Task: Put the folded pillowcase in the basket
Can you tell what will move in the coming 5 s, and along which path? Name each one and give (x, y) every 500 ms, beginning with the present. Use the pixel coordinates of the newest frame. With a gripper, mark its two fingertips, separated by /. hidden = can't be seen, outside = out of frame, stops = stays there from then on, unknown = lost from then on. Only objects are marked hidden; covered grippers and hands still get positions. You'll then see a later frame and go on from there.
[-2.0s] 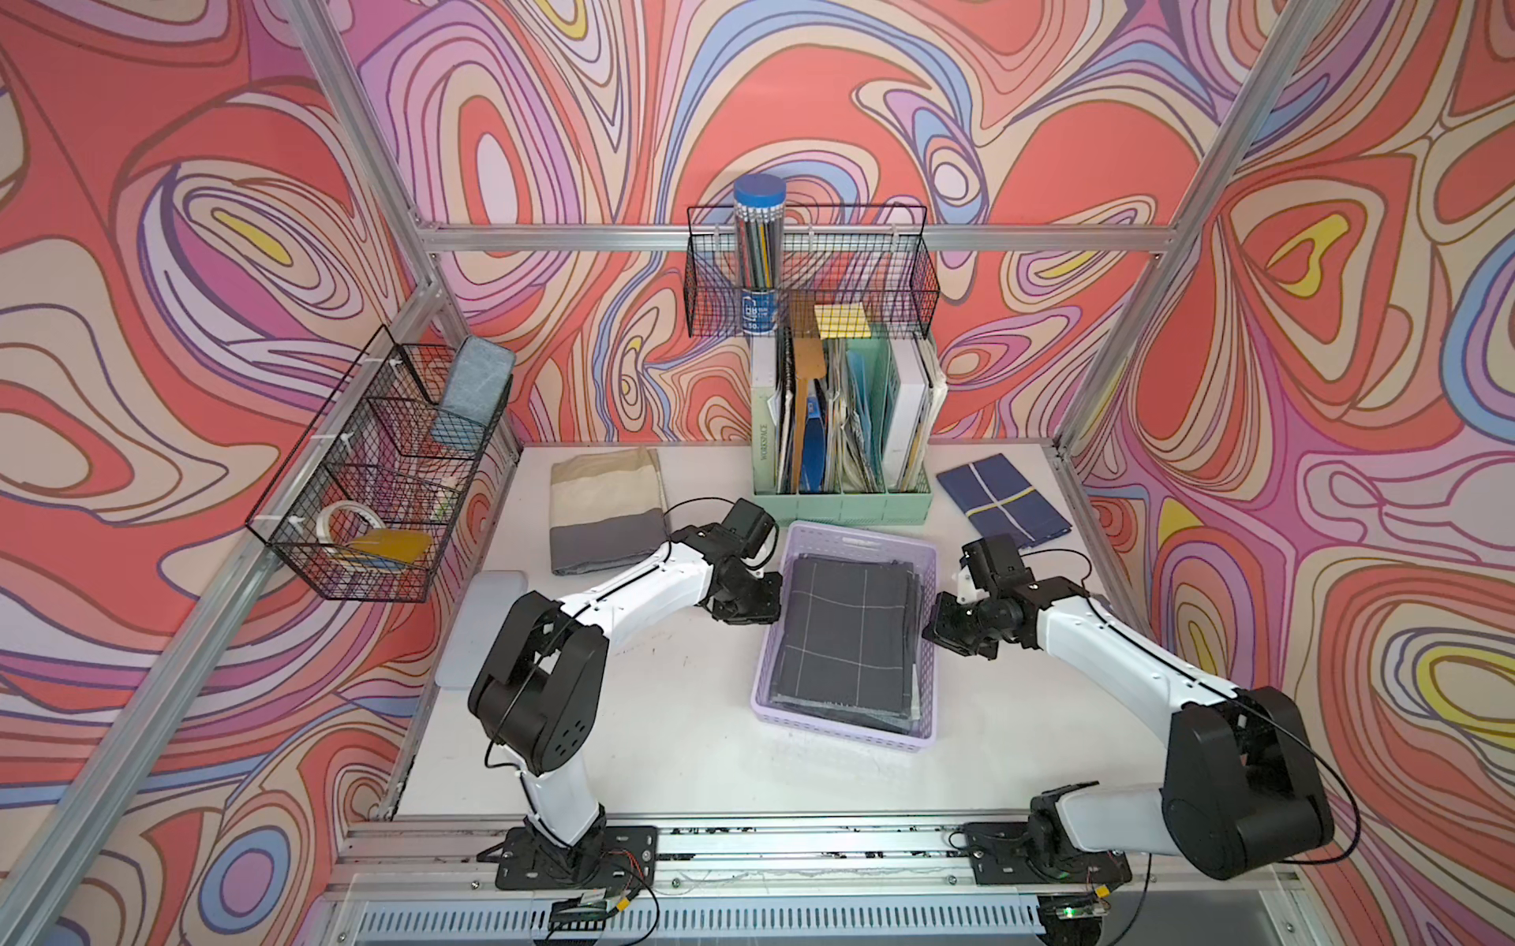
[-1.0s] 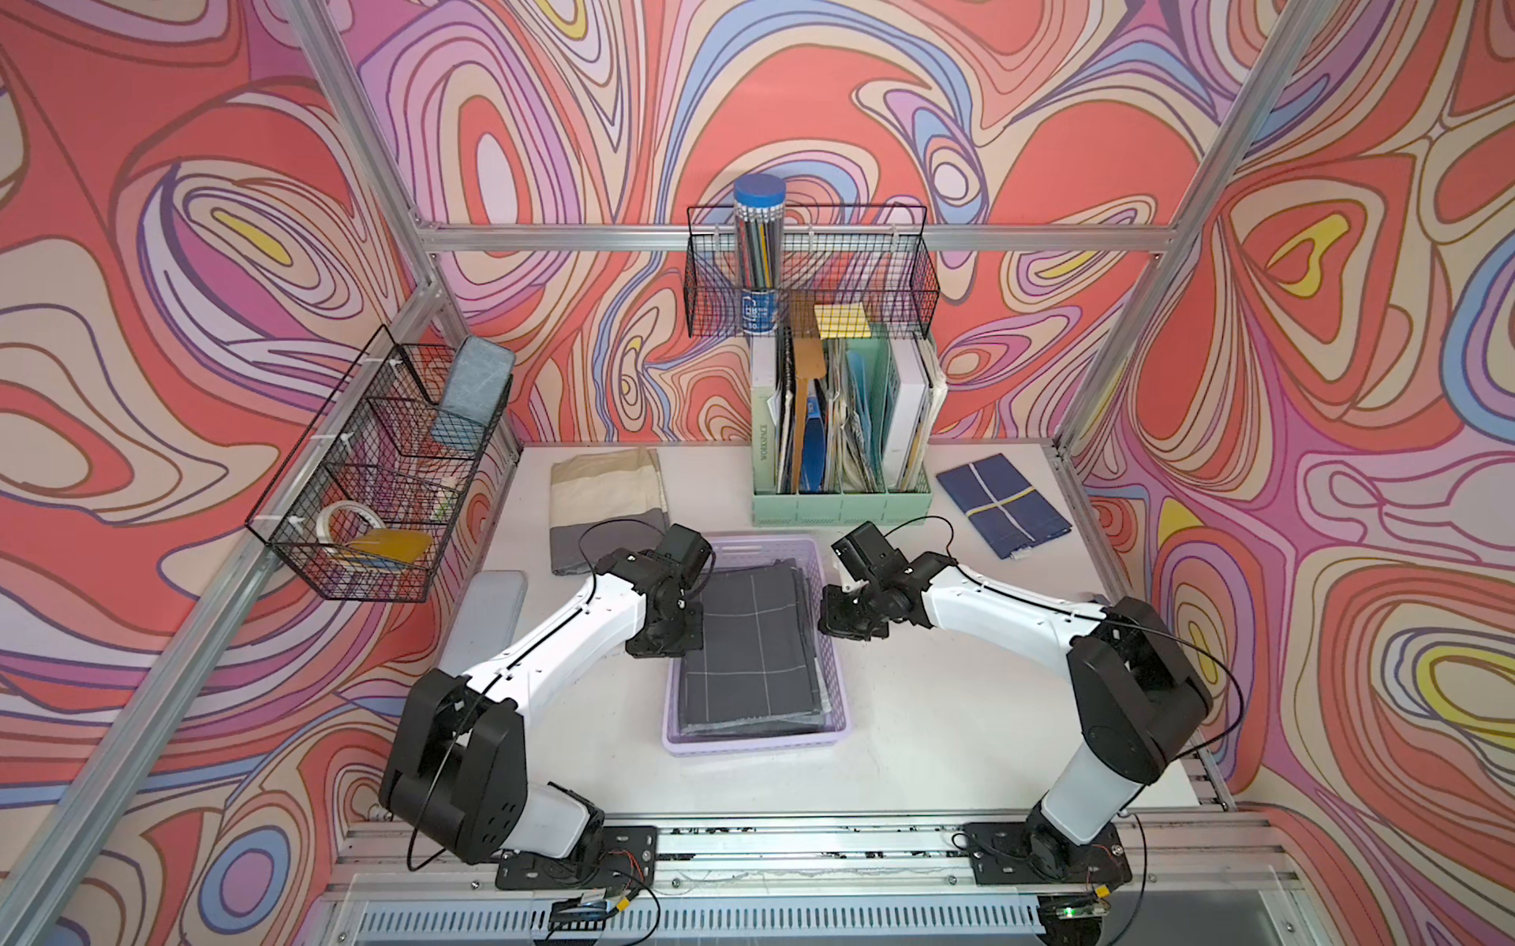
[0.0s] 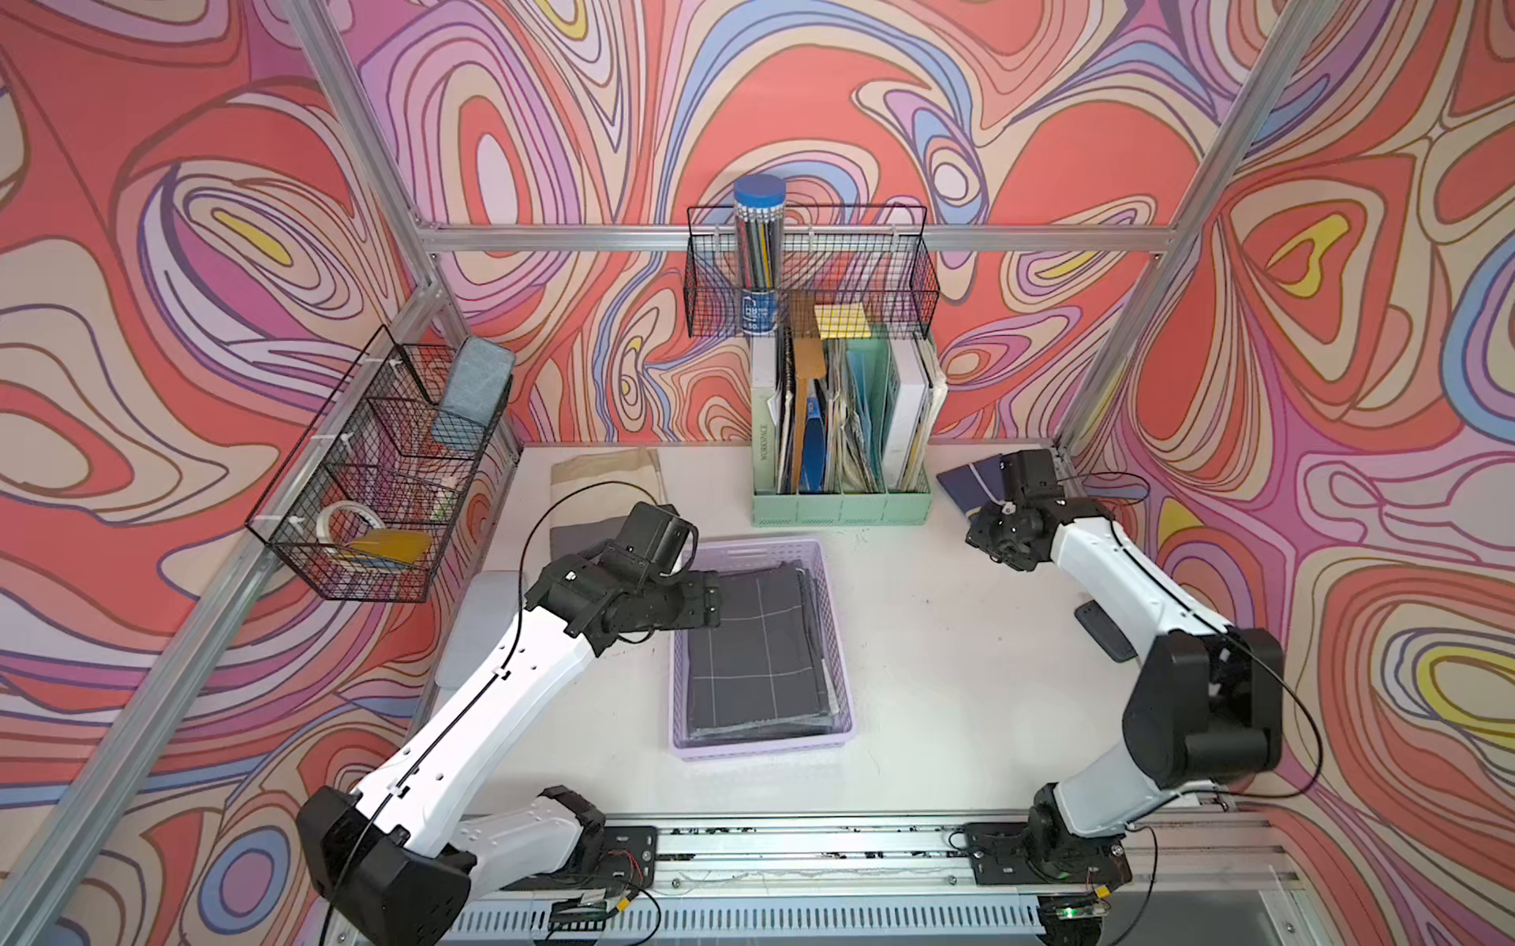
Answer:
navy pillowcase with yellow stripe: (1004, 504) (1004, 504) (987, 559) (965, 614) (963, 617) (963, 617) (963, 617) (966, 619) (938, 612) (875, 594) (811, 585)
robot's left gripper: (669, 605)/(720, 602) (765, 606)/(808, 609) (809, 611)/(852, 615) (854, 631)/(899, 640) (900, 644)/(950, 653) (897, 649)/(946, 656) (903, 650)/(941, 652) (928, 664)/(931, 664) (921, 645)/(922, 645) (915, 604)/(917, 605) (756, 642)/(757, 642)
robot's right gripper: (975, 535)/(1001, 549) (993, 508)/(1014, 522) (979, 569)/(998, 581) (949, 590)/(970, 610) (989, 537)/(1023, 553) (983, 567)/(1020, 578) (976, 575)/(1007, 586) (989, 582)/(991, 583) (978, 584)/(980, 585) (960, 539)/(961, 540) (831, 534)/(833, 535)

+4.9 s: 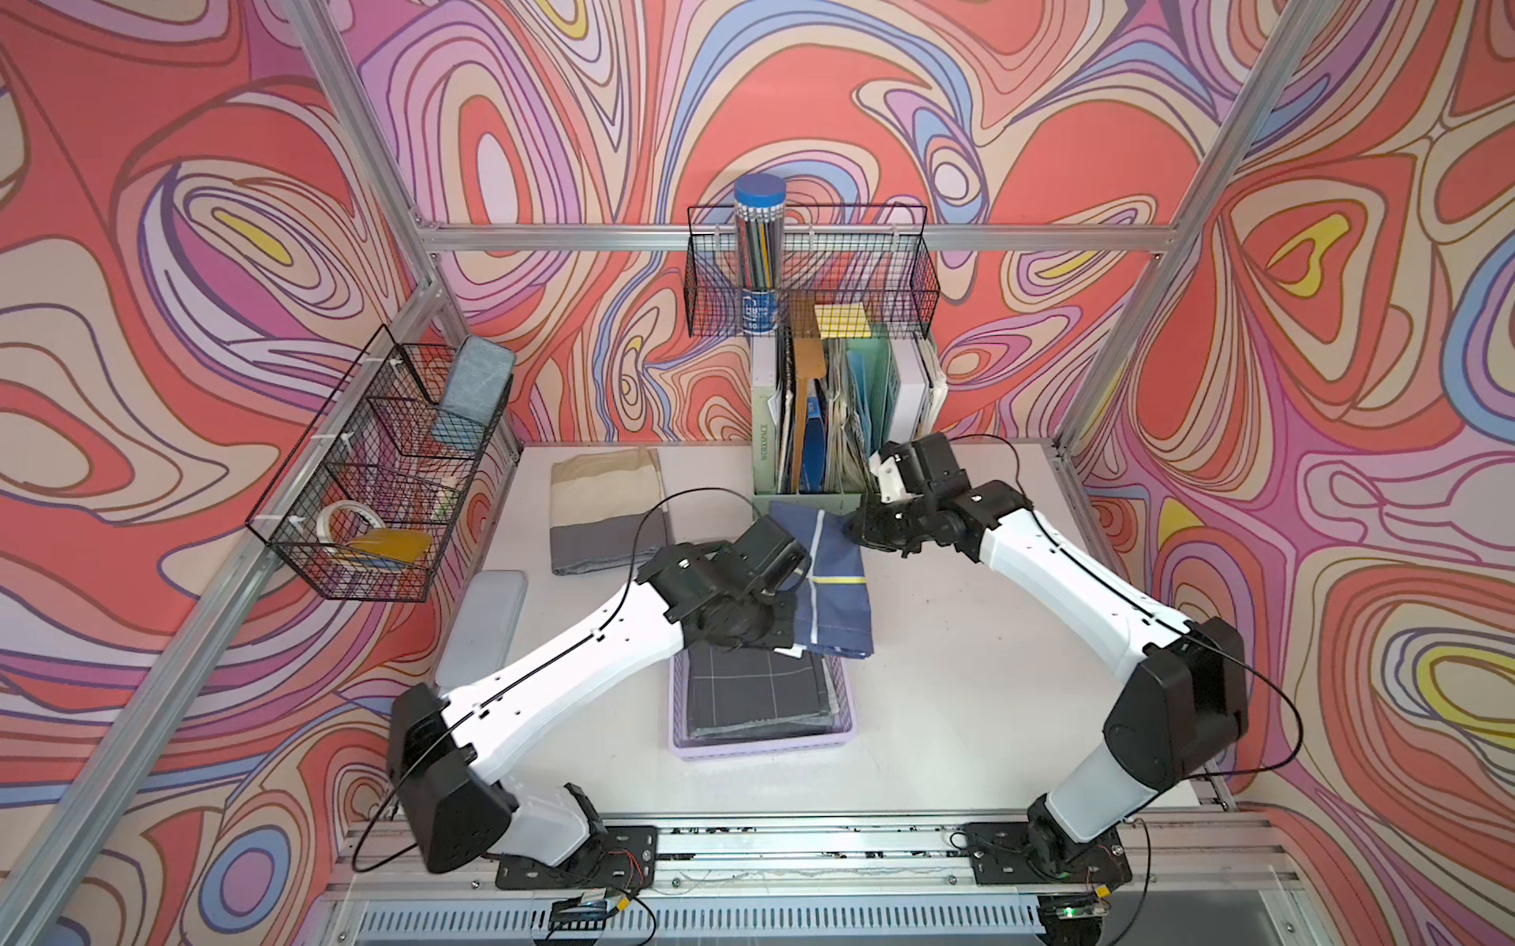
purple plastic basket: (760, 643) (760, 643) (760, 643) (760, 643) (762, 644) (767, 646) (839, 640) (876, 631) stops
dark grey checked pillowcase: (757, 648) (757, 648) (757, 648) (757, 648) (759, 649) (762, 650) (834, 642) (871, 634) stops
navy pillowcase with yellow stripe: (819, 579) (755, 624) (757, 639) (757, 639) (758, 639) (760, 639) (828, 630) (871, 620) stops
beige and grey pillowcase: (608, 511) (608, 511) (608, 511) (608, 511) (608, 511) (608, 511) (608, 511) (608, 511) (611, 515) (631, 547) (646, 560)
robot's left gripper: (777, 630)/(778, 630) (707, 687)/(708, 687) (711, 701)/(712, 701) (685, 681)/(739, 672) (669, 631)/(728, 623) (660, 631)/(718, 623) (657, 586)/(712, 578) (642, 551)/(688, 542) (647, 534)/(683, 524) (660, 596)/(692, 581) (748, 699)/(783, 683)
robot's right gripper: (849, 529)/(851, 530) (781, 574)/(783, 574) (772, 580)/(797, 583) (785, 542)/(814, 543) (829, 611)/(851, 609) (837, 615)/(839, 615) (926, 619)/(928, 620) (935, 600)/(968, 603) (926, 580)/(959, 585) (916, 550)/(946, 555) (910, 543)/(940, 547)

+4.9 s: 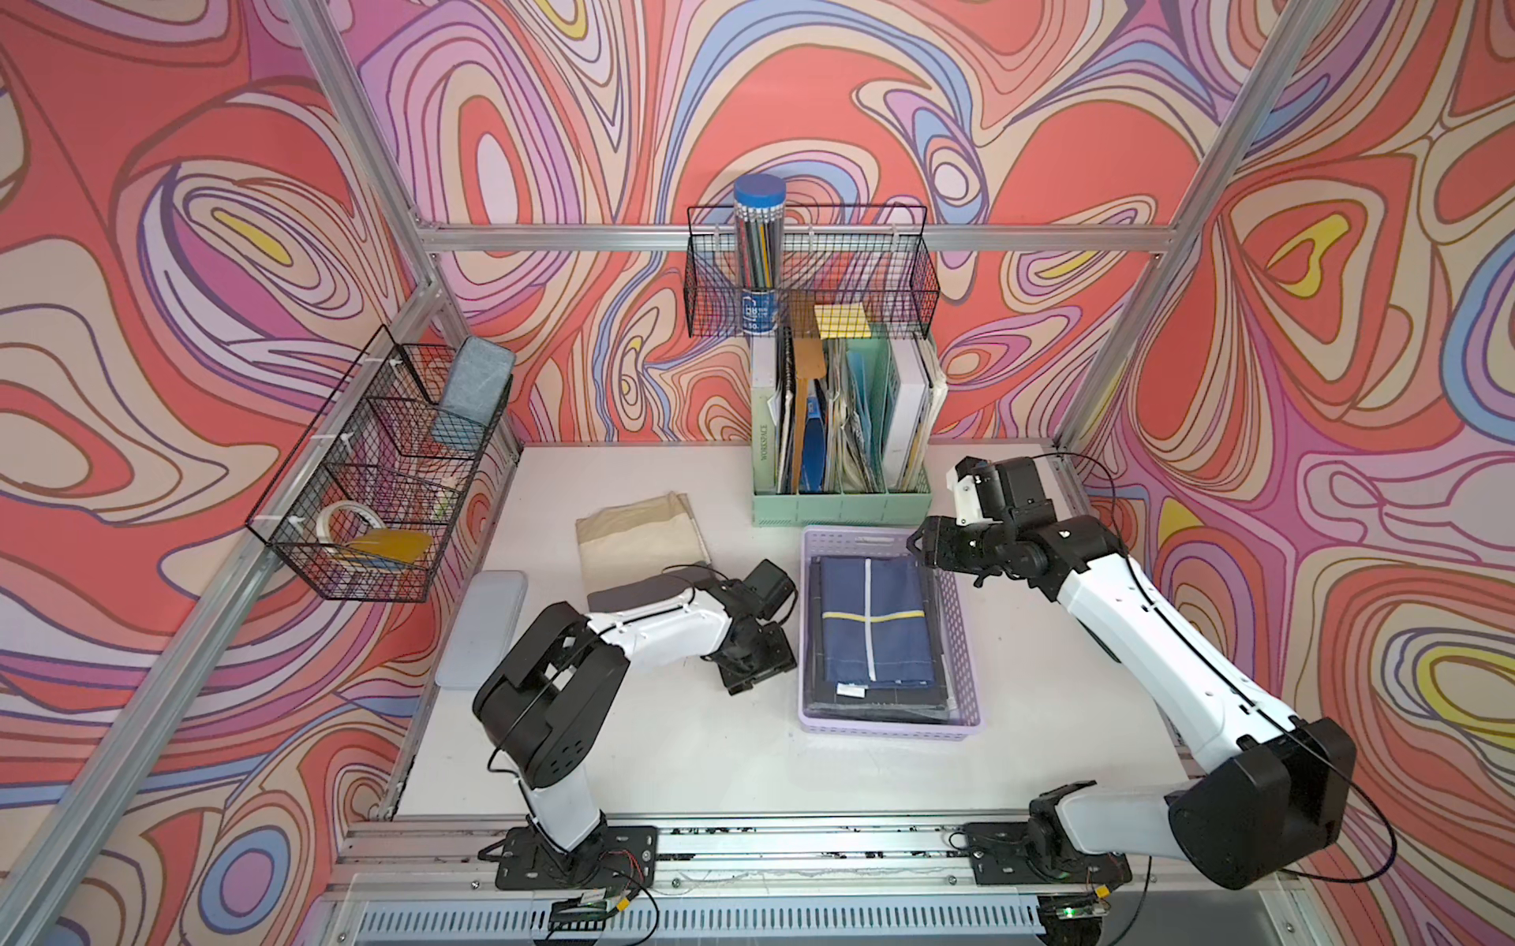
beige and grey pillowcase: (646, 558) (646, 568) (646, 572) (660, 598) (703, 667) (698, 681) (698, 681) (710, 648) stops
robot's left gripper: (750, 686)/(785, 670) (699, 599)/(735, 583) (662, 609)/(695, 590) (683, 652)/(714, 631) (711, 731)/(745, 711) (680, 725)/(722, 698) (642, 722)/(683, 690) (634, 714)/(675, 683) (628, 700)/(668, 669) (616, 715)/(663, 684) (633, 722)/(679, 696)
robot's right gripper: (911, 544)/(941, 548) (905, 540)/(934, 544) (893, 540)/(920, 545) (871, 539)/(898, 543) (825, 543)/(851, 544) (737, 583)/(763, 579) (736, 634)/(761, 631) (729, 591)/(752, 588) (734, 585)/(759, 579) (735, 550)/(765, 544) (744, 574)/(776, 571)

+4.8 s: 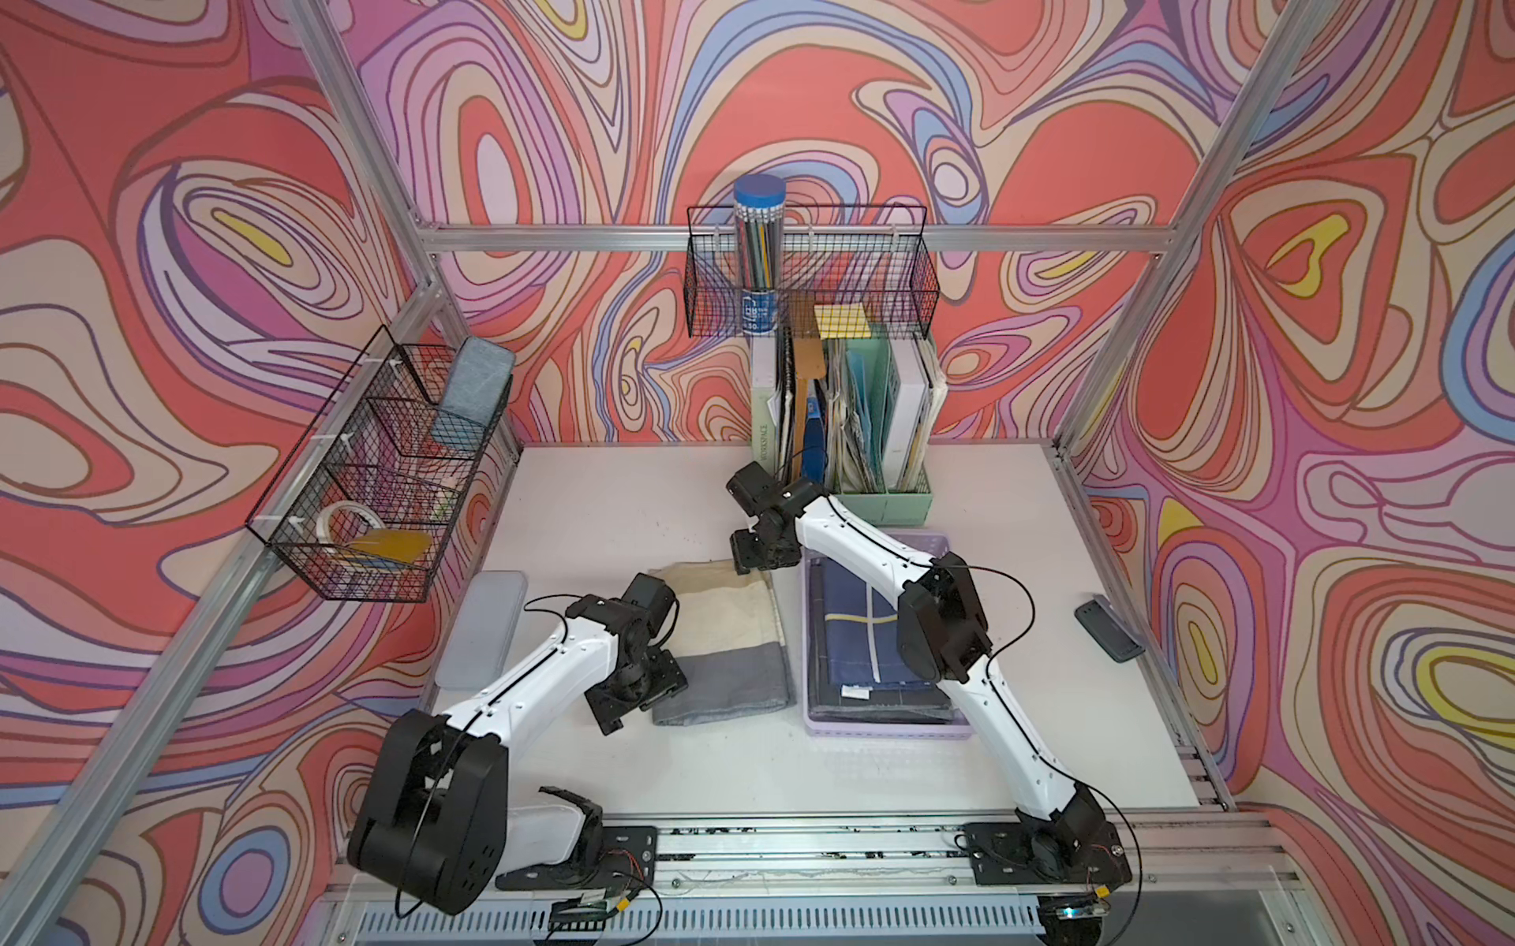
beige and grey pillowcase: (717, 641) (719, 641) (723, 640) (724, 612) (729, 579) (811, 569) (868, 587) (895, 614) (896, 627) (890, 629) (876, 631)
robot's left gripper: (622, 724)/(670, 695) (651, 714)/(691, 692) (678, 703)/(689, 696) (688, 649)/(690, 648) (697, 611)/(699, 610) (775, 592)/(777, 591) (857, 610)/(860, 610) (853, 642)/(855, 642) (844, 667)/(846, 667) (833, 671)/(841, 671) (808, 668)/(866, 666)
robot's right gripper: (740, 565)/(772, 560) (745, 576)/(773, 575) (752, 580)/(753, 580) (751, 565)/(753, 565) (750, 524)/(753, 524) (799, 493)/(802, 493) (912, 521)/(915, 522) (919, 556)/(921, 557) (935, 563)/(938, 564) (914, 576)/(938, 581) (911, 547)/(947, 554)

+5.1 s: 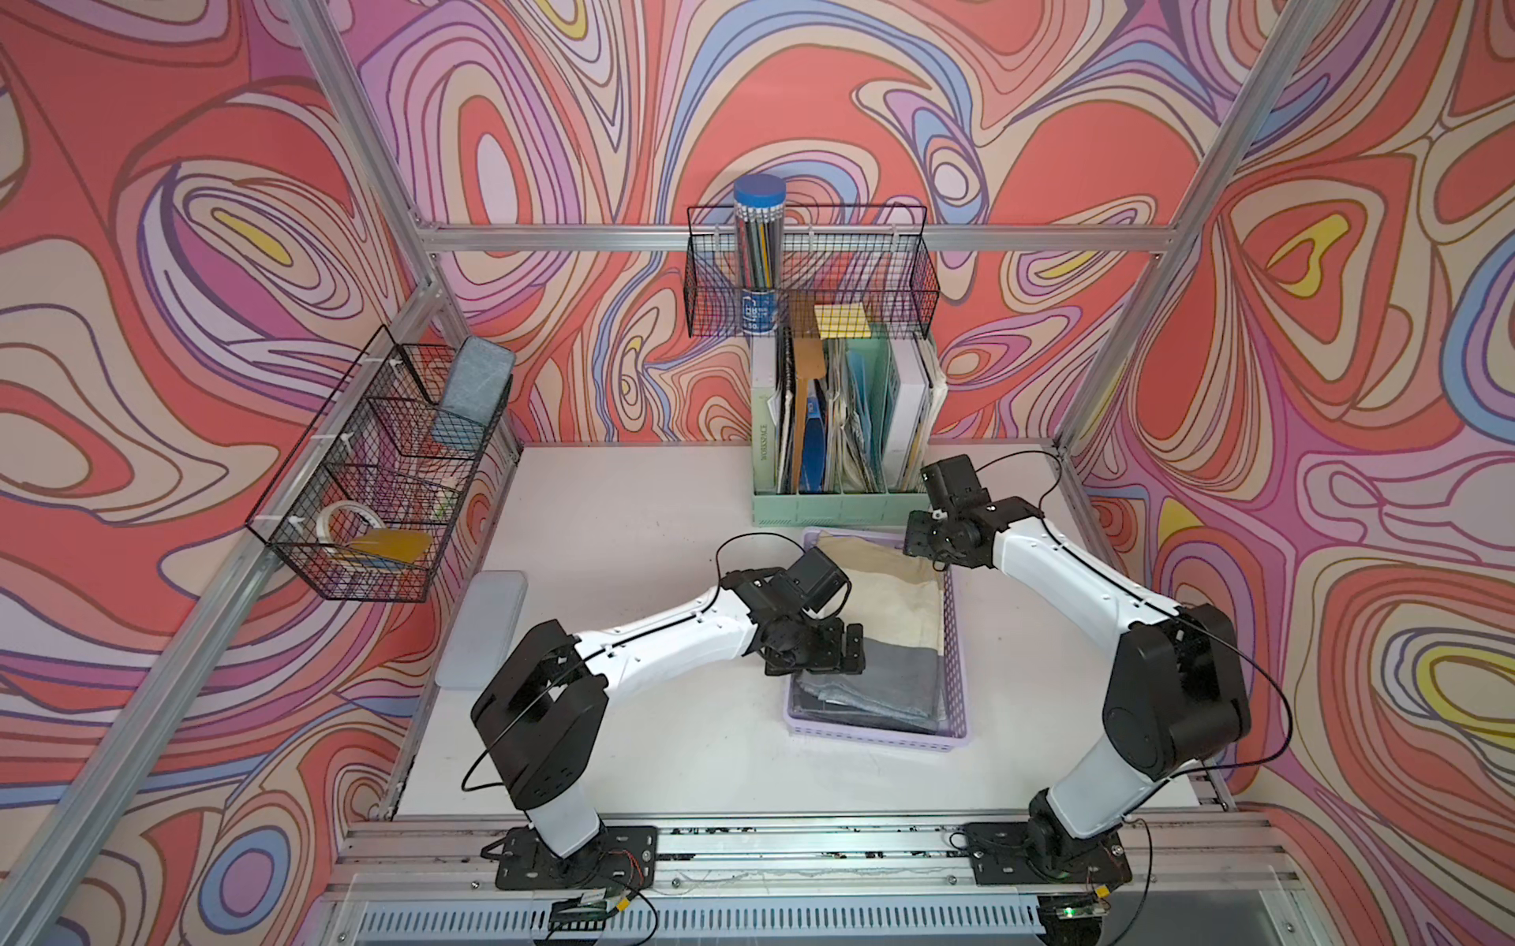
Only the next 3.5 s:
robot's left gripper: (804, 667)/(863, 666) (730, 574)/(799, 580) (542, 585)/(613, 577) (576, 599)/(635, 598) (577, 576)/(634, 574) stops
robot's right gripper: (912, 538)/(948, 545) (951, 484)/(1016, 499) (966, 533)/(1029, 533) (945, 550)/(1002, 550) (936, 541)/(992, 538) (948, 544)/(1004, 545) stops

